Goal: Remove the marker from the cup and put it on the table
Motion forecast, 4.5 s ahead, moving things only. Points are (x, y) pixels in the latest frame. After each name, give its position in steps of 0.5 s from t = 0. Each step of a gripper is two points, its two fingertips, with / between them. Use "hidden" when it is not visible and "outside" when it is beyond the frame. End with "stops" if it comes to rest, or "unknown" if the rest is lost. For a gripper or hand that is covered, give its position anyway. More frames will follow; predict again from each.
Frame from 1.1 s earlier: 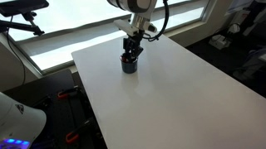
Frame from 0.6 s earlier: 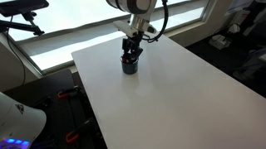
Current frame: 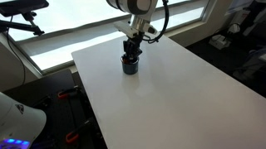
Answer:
marker with red cap: (130, 64) (132, 57) (133, 49) (134, 42) (128, 45) (122, 47) (119, 55) (119, 67) (119, 71) (119, 71)
dark blue cup: (130, 65) (132, 63) (134, 61) (136, 59) stops
gripper: (129, 62)/(127, 61) (129, 62)/(127, 61) (131, 52)/(129, 50) (133, 41)/(132, 40) (128, 39)/(126, 38) (119, 44)/(117, 42) (118, 54)/(116, 52) (119, 65)/(118, 64) (125, 68)/(119, 61) (129, 66)/(122, 58)

